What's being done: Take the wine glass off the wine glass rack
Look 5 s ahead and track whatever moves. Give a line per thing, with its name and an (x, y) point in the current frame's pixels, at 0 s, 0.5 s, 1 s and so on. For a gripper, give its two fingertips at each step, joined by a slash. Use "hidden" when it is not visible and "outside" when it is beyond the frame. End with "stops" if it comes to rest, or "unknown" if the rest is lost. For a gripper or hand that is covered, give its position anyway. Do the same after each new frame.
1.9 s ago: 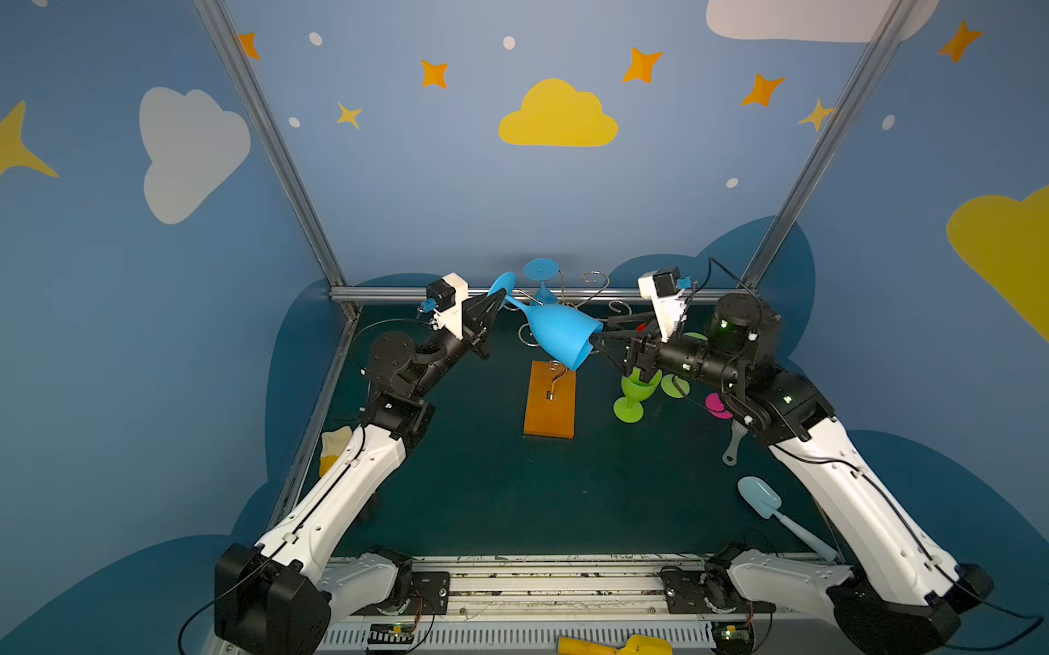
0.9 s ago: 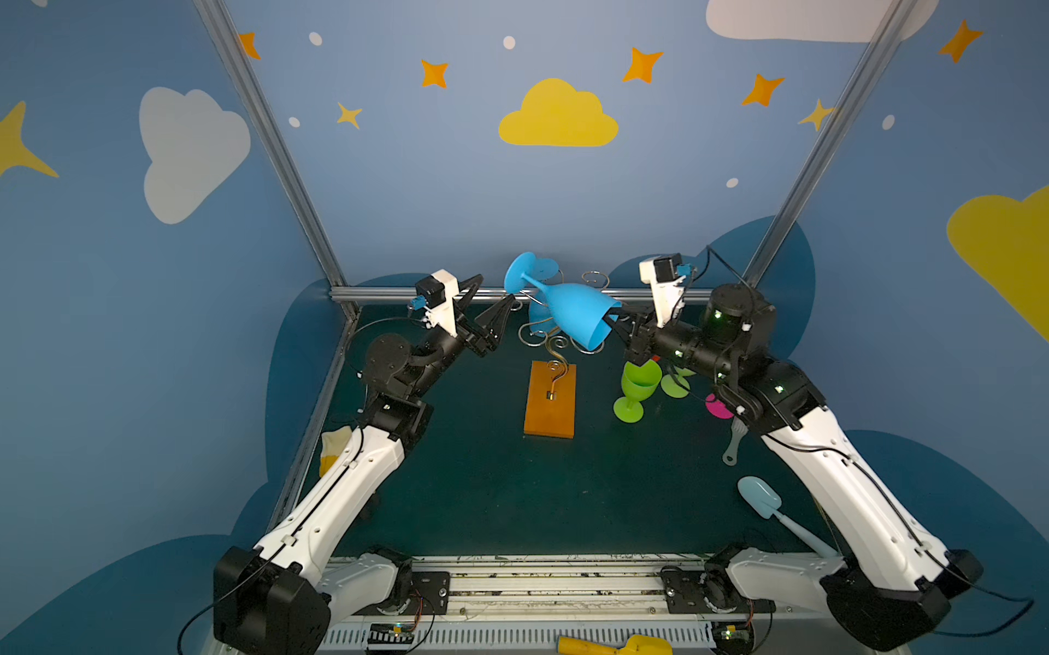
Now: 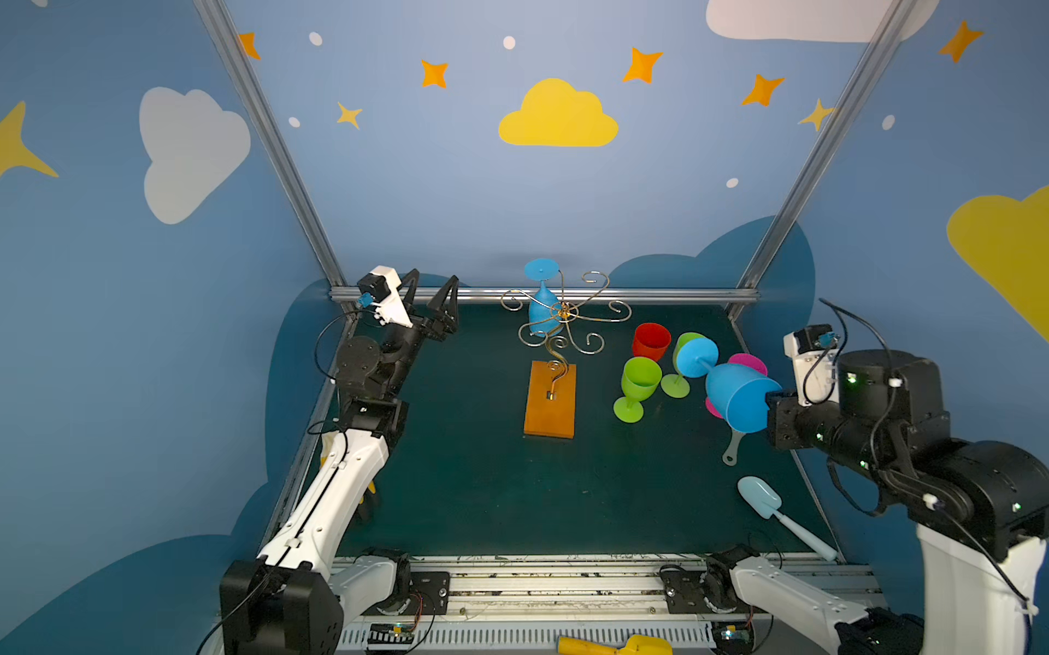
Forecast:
blue plastic wine glass: (731, 386) (713, 418) (685, 426) (660, 432) (647, 431) (635, 429) stops
left gripper: (415, 270)/(456, 277) (403, 273)/(446, 278) (403, 274)/(446, 281) (403, 275)/(446, 283) (401, 277)/(444, 284) (399, 278)/(443, 285) (417, 268)/(444, 272) (439, 255)/(446, 255) (497, 255)/(502, 259) (536, 255)/(539, 259) (538, 262)/(540, 265)
right gripper: (769, 395)/(764, 401) (731, 400)/(729, 408) (703, 406)/(701, 415) (677, 411)/(675, 421) (659, 409)/(660, 419) (641, 408)/(644, 418) (657, 398)/(652, 408) (682, 386)/(667, 396) (674, 367)/(661, 373) stops

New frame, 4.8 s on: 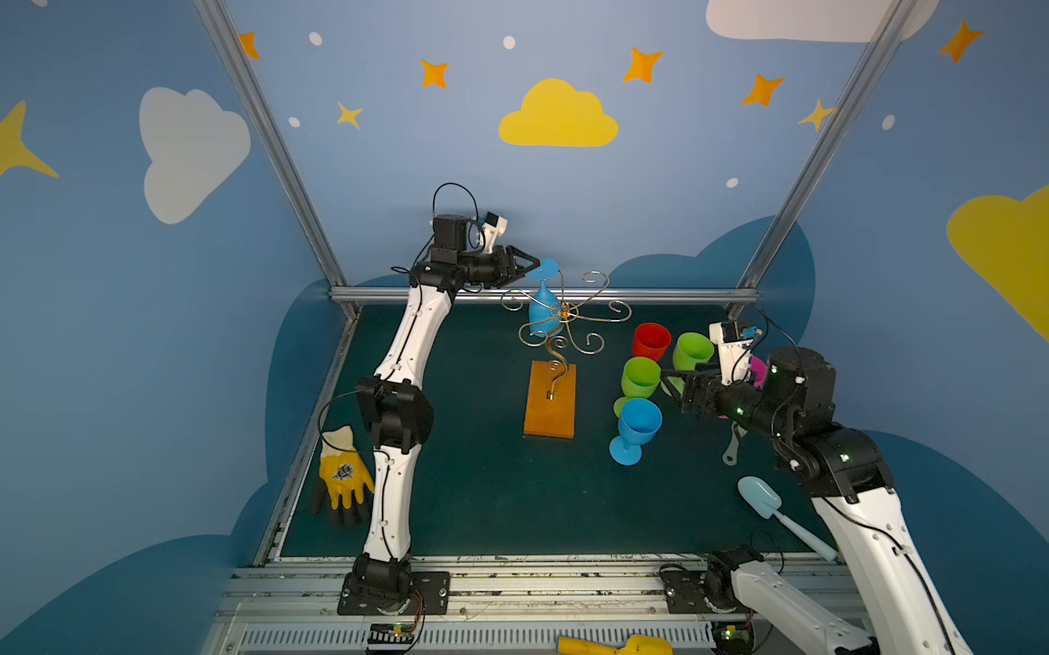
blue plastic wine glass: (544, 300) (544, 300) (545, 294) (545, 285) (547, 276) (552, 275) (554, 285) (543, 285) (539, 285) (534, 285) (519, 288)
left gripper: (538, 260)/(541, 264) (538, 264)/(540, 268) (538, 263)/(539, 268) (539, 258)/(539, 263) (541, 254)/(541, 259) (549, 254)/(549, 259) (549, 264)/(549, 269) (539, 262)/(539, 267) (536, 263)/(536, 268) (531, 264)/(531, 269) (515, 265)/(515, 270)

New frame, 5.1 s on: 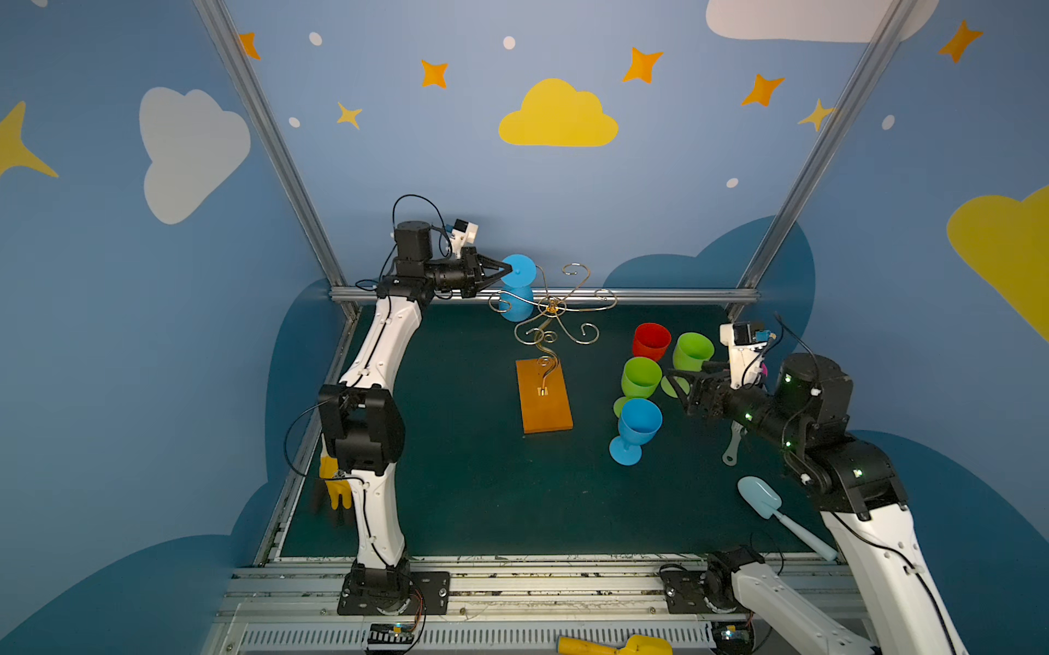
blue plastic wine glass: (516, 288) (491, 256) (479, 218) (518, 236) (553, 255) (562, 265) (563, 266) (564, 267) (601, 280) (603, 319) (579, 331)
left gripper: (511, 265)/(511, 270) (482, 236)/(482, 241) (464, 200)/(464, 205) (498, 218)/(498, 223) (530, 235)/(530, 240) (539, 244)/(539, 251) (540, 244)/(540, 251) (541, 244)/(541, 251) (513, 262)/(526, 270) (524, 275)/(539, 309) (536, 284)/(548, 313)
right gripper: (677, 370)/(665, 377) (683, 352)/(660, 360) (682, 324)/(649, 337) (635, 293)/(605, 329) (598, 270)/(575, 319) (589, 258)/(565, 306) (587, 262)/(560, 304) (584, 267)/(556, 301) (621, 301)/(592, 321) (631, 334)/(592, 355) (608, 344)/(572, 364)

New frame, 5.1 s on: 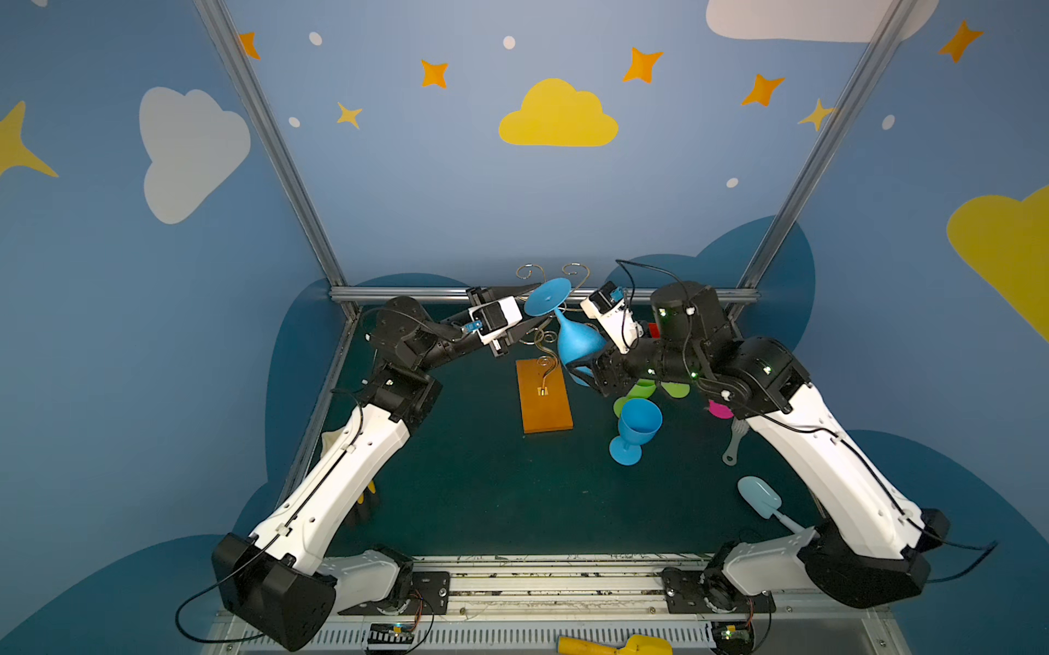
blue plastic wine glass: (572, 334) (572, 335) (561, 326) (551, 321) (551, 330) (551, 331) (568, 327) (573, 390) (585, 450) (589, 466) (587, 467)
left gripper: (539, 287)/(551, 314) (531, 293)/(538, 303) (511, 295)/(516, 300) (496, 299)/(501, 304) (498, 308)/(503, 313) (500, 314)/(506, 319) (449, 310)/(492, 328) (381, 329)/(432, 325) (371, 334)/(417, 327) stops
right gripper: (601, 347)/(567, 367) (603, 342)/(565, 364) (632, 335)/(596, 360) (643, 327)/(615, 352) (608, 319)/(590, 339) (596, 323)/(587, 334) (615, 323)/(607, 333) (609, 375)/(603, 381) (603, 428)/(598, 435) (597, 436)/(592, 445) (611, 426)/(603, 435)

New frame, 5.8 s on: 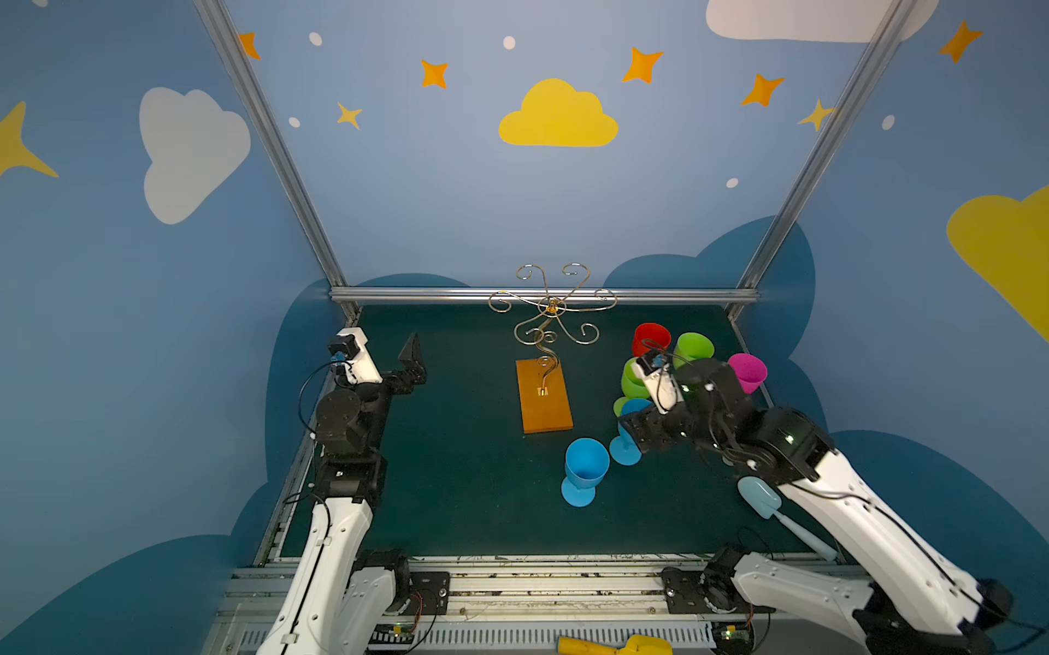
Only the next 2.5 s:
left gripper: (370, 339)/(415, 334) (398, 379)/(435, 378) (408, 393)/(443, 394) (412, 392)/(445, 394) (414, 401)/(444, 402) (417, 408)/(444, 411)
right gripper: (633, 411)/(618, 421) (679, 397)/(662, 398) (690, 395)/(670, 393) (694, 400)/(674, 399) (692, 402)/(671, 402) (688, 405)/(666, 405)

